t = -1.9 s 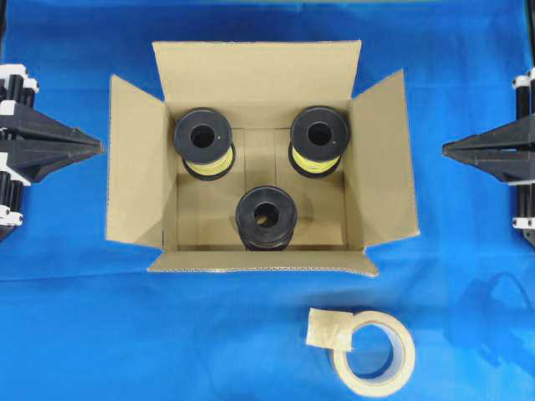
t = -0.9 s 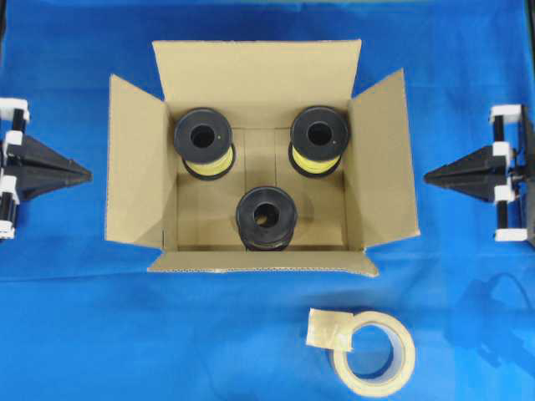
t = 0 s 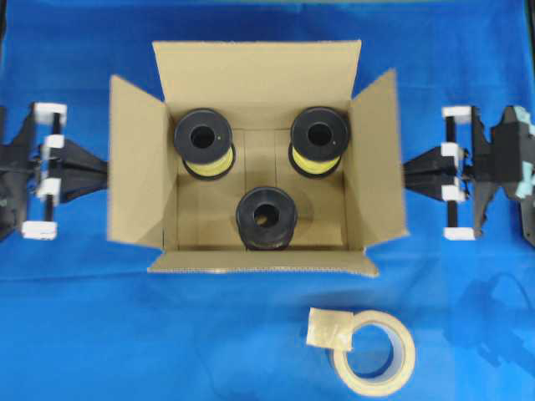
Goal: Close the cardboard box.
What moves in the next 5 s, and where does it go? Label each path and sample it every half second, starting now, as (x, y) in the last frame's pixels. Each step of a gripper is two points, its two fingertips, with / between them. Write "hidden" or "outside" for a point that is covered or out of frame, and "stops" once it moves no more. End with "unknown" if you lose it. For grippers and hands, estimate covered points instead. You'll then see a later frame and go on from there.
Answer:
robot's left gripper: (122, 177)/(122, 181) (190, 156)/(190, 159) (218, 149)/(219, 152) (233, 157)/(233, 160) (269, 119)/(270, 123) (293, 90)/(293, 93) (291, 94)/(292, 97) stops
robot's right gripper: (385, 181)/(385, 174) (332, 170)/(332, 163) (307, 166)/(308, 159) (302, 169)/(303, 163) (302, 169)/(302, 163) (302, 169)/(302, 163) (302, 169)/(302, 163) (304, 163)/(305, 157) (343, 221)/(342, 213) (360, 313)/(358, 306) (357, 305)/(354, 297)

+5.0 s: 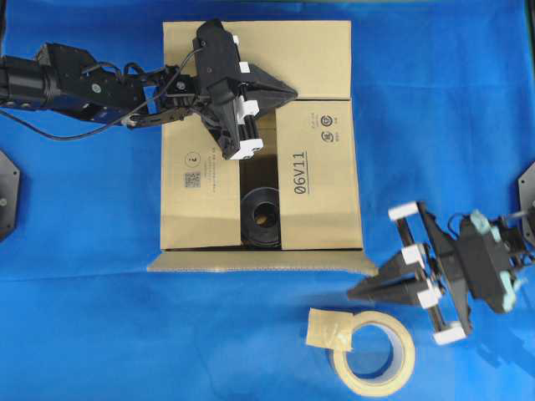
cardboard box: (262, 149) (262, 143) (262, 143) (262, 143) (262, 143) (262, 143) (261, 148) (261, 167) (261, 179) stops
robot's left gripper: (290, 96)/(291, 99) (290, 99)/(291, 102) (290, 100)/(291, 103) (298, 77)/(299, 80) outside outside (265, 6)/(266, 9) (275, 58)/(276, 61) (262, 113)/(262, 116) (239, 144)/(240, 147) (238, 148)/(238, 151)
robot's right gripper: (356, 302)/(353, 295) (335, 204)/(335, 198) (328, 203)/(328, 197) (326, 203)/(326, 196) (326, 203)/(326, 196) (326, 203)/(326, 196) (326, 201)/(326, 195) (326, 199)/(326, 192) (325, 196)/(326, 190) (325, 195)/(325, 189) (325, 173)/(326, 167)

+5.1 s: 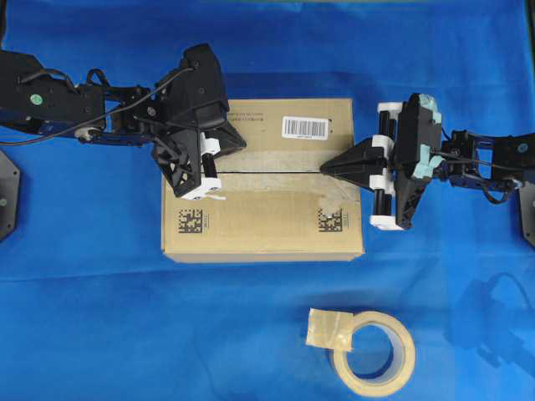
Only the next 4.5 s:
robot's left gripper: (237, 149)/(238, 152) (241, 149)/(242, 152) (203, 157)/(203, 160) (183, 169)/(183, 172) (185, 176)/(185, 179) stops

